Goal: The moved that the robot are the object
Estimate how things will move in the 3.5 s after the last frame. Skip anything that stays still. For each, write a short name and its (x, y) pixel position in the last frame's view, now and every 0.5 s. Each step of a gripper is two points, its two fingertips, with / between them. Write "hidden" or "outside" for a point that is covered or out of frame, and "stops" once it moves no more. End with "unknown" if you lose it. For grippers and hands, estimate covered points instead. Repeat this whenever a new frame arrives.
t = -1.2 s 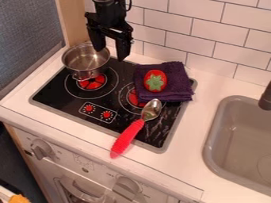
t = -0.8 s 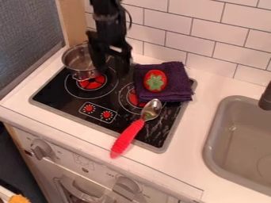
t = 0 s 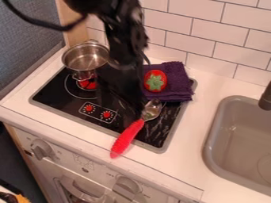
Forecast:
red-handled spoon: (135, 128) (135, 128) (135, 128) (131, 112) (120, 87) (112, 79) (112, 84) (113, 87)
black robot gripper: (102, 112)/(129, 126) (108, 130)/(137, 146) (114, 136)/(133, 146) (113, 122)/(129, 130) (103, 96)/(119, 103) (96, 86)/(114, 94) (93, 89)/(115, 98) (91, 90)/(117, 101)

